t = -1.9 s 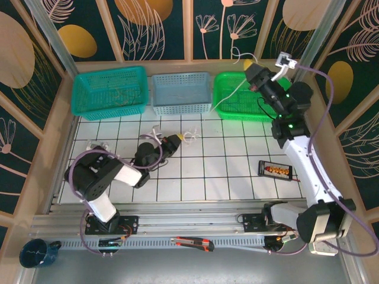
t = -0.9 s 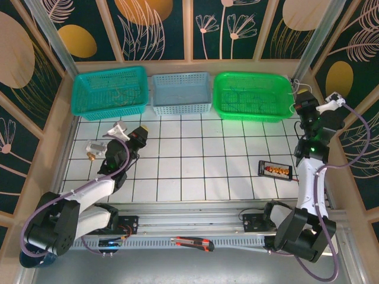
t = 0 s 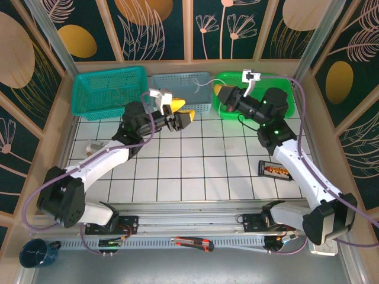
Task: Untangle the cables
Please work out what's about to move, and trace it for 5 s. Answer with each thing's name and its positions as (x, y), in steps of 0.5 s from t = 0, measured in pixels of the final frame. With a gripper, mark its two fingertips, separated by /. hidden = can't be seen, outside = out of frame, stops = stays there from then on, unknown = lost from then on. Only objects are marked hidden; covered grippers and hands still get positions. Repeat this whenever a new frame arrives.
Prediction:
white cable: (217, 101) (201, 101) (197, 99) (195, 98) (190, 109) (185, 120) (180, 130) (177, 130) (173, 129) (172, 128) (165, 123)
white cable: (221, 130) (214, 134) (211, 138) (187, 147) (187, 144) (187, 142) (187, 140) (183, 139) (179, 138) (180, 136) (194, 136)
robot's left gripper: (185, 102)/(194, 111) (198, 118)/(208, 129) (195, 123)/(201, 129) (197, 120)/(204, 126) (201, 120)/(202, 120) (191, 111)/(191, 111) (177, 109)/(177, 109) (171, 107)/(171, 107) (170, 106)/(170, 106) (170, 106)/(170, 106) (166, 104)/(166, 104)
robot's right gripper: (216, 87)/(216, 87) (201, 91)/(201, 91) (196, 85)/(197, 85) (196, 82)/(196, 82) (189, 75)/(193, 73) (217, 98)/(226, 102) (203, 124)/(207, 127) (193, 133)/(197, 135) (186, 138)/(188, 140) (183, 137)/(184, 138) (201, 133)/(201, 133)

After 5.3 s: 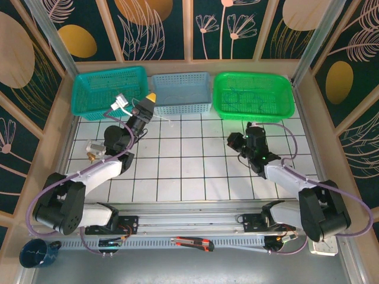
white cable: (149, 112) (156, 95) (169, 66) (171, 81) (173, 91) (174, 96) stops
white cable: (224, 143) (237, 131) (232, 114) (218, 90) (199, 78) (188, 87) (187, 95) stops
robot's left gripper: (154, 94)/(154, 94) (153, 70)/(153, 70) (170, 34)/(170, 34) (178, 65)/(186, 60) (162, 49)/(179, 44) (161, 65)/(181, 64) (159, 54)/(179, 52) (149, 42)/(172, 41) (124, 76)/(148, 75) (118, 99)/(140, 95) (93, 130)/(113, 122)
robot's right gripper: (230, 136)/(230, 137) (244, 129)/(244, 129) (240, 115)/(240, 115) (230, 86)/(230, 86) (202, 75)/(202, 75) (191, 85)/(192, 85) (185, 86)/(195, 87) (190, 68)/(200, 69) (180, 82)/(187, 85) (175, 83)/(182, 86) (190, 81)/(205, 81)

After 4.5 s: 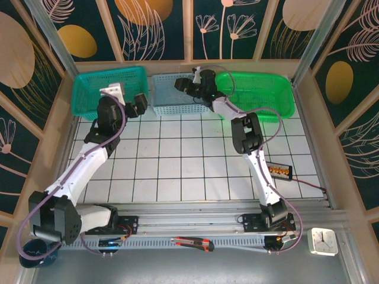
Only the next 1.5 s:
robot's left gripper: (118, 99)/(140, 95) (93, 129)/(113, 121) (96, 135)/(116, 128) (101, 129)/(122, 126)
robot's right gripper: (175, 83)/(182, 86) (189, 81)/(204, 81) (258, 127)/(278, 133) (257, 129)/(277, 133)

